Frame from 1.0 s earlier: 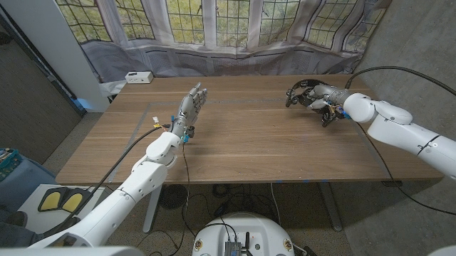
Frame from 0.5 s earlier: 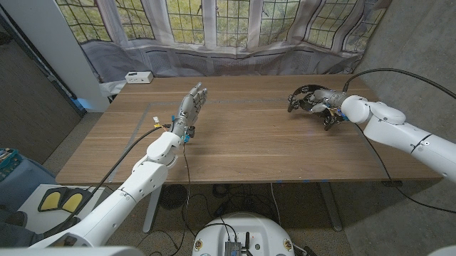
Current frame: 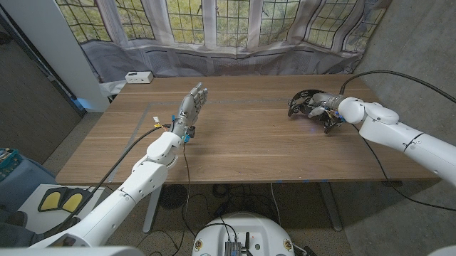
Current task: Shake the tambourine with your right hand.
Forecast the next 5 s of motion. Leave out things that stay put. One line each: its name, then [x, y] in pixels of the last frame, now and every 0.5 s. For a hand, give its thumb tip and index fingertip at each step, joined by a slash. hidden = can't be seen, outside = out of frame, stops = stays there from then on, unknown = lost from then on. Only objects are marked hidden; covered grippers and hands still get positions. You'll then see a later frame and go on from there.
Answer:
right robot hand: [309, 117]/[299, 107] [309, 118]/[301, 109] [309, 120]/[303, 111] [310, 120]/[303, 111] [309, 120]/[303, 110] [308, 120]/[302, 111] [307, 122]/[302, 111] [306, 123]/[301, 111] [306, 123]/[301, 110] [306, 121]/[302, 109] [305, 112]/[306, 100]

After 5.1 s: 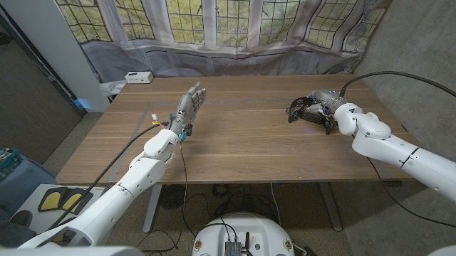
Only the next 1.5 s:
right robot hand: [304, 110]/[308, 97] [299, 102]/[305, 87] [294, 91]/[302, 79] [292, 80]/[302, 71]

